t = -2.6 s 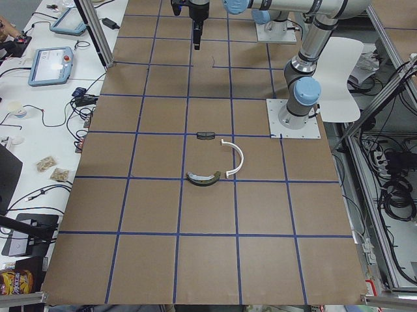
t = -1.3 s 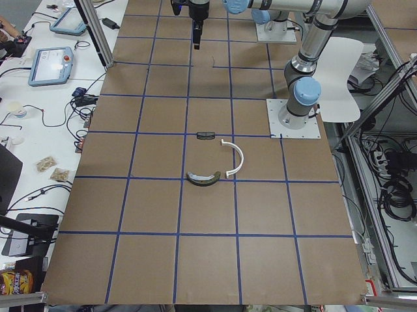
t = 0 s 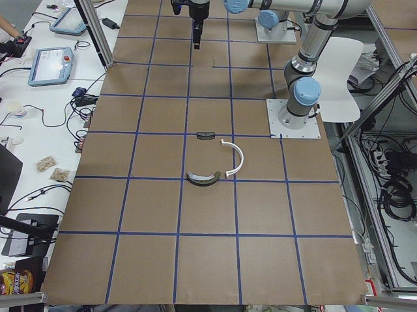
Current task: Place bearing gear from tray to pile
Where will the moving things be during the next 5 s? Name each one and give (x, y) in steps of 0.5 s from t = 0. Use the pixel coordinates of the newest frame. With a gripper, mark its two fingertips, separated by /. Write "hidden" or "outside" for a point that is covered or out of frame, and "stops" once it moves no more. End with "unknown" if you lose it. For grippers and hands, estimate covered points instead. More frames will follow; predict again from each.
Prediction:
small black bearing gear: hidden (190, 23) (193, 33) (197, 50) (201, 65) (201, 67) stops
robot's left gripper: (197, 49)/(199, 36) (197, 49)/(199, 36) (197, 50)/(199, 36) (197, 50)/(199, 36) (197, 50)/(200, 36) (198, 50)/(200, 37) (198, 50)/(200, 37) (198, 51)/(200, 38) (195, 46)/(196, 33) (190, 54)/(190, 43) (194, 63)/(194, 52)
robot's right gripper: outside (191, 13)/(191, 11) (196, 41)/(196, 39) (201, 61)/(201, 59) (204, 67)/(204, 64) (201, 64)/(201, 56) (192, 32)/(193, 23) outside outside outside outside

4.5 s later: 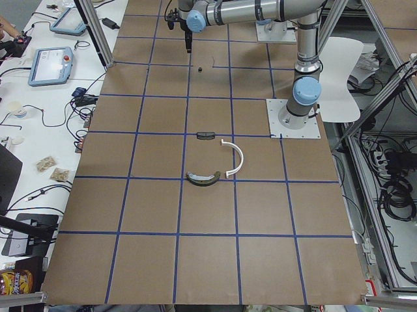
small black bearing gear: (200, 69) (200, 69) (200, 69) (200, 69) hidden (200, 69) (200, 69) (200, 69) (198, 77) (195, 95) (191, 112)
robot's left gripper: (190, 53)/(190, 42) (194, 62)/(193, 52) (199, 69)/(198, 59) (199, 76)/(198, 66) (201, 74)/(200, 65) (204, 74)/(203, 66) (203, 73)/(202, 66) (201, 73)/(200, 67) (201, 72)/(201, 69) (194, 81)/(194, 78) (190, 109)/(191, 105)
robot's right gripper: outside outside outside outside outside outside outside outside outside (189, 10)/(189, 8) (190, 38)/(190, 36)

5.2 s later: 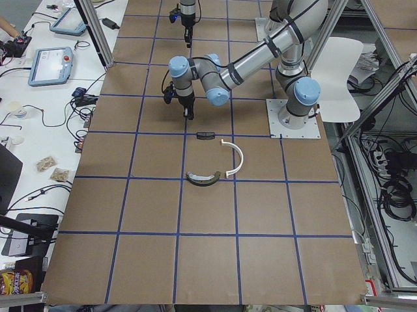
small black bearing gear: (190, 118) (194, 140) (198, 155) (201, 157) stops
small black bearing gear: (188, 46) (196, 57) (201, 66) (200, 68) (200, 68) (200, 68) (200, 68) (200, 68) (200, 68) (200, 69) (198, 73)
robot's left gripper: (192, 119)/(192, 116) (195, 142)/(196, 138) (201, 158)/(202, 154) (197, 158)/(200, 149) (186, 119)/(188, 109) (188, 79)/(188, 70) (198, 66)/(196, 57) (200, 70)/(198, 63) (200, 73)/(199, 66) stops
robot's right gripper: (191, 48)/(192, 46) (201, 65)/(202, 63) (203, 67)/(204, 63) (198, 58)/(201, 49) (201, 23)/(203, 15) outside stops

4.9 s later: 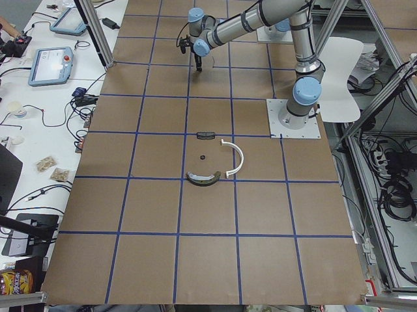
small black bearing gear: (199, 69) (193, 86) (187, 104) (191, 123) (195, 142) (198, 151) (200, 152) stops
robot's left gripper: (199, 70)/(199, 68) (193, 76)/(193, 74) (187, 107)/(188, 104) (193, 143)/(194, 140) (197, 153)/(199, 149) (200, 151)/(201, 148) (200, 154)/(202, 148) (192, 140)/(194, 131) (182, 86)/(183, 77) (189, 54)/(191, 42) (193, 50)/(195, 37)

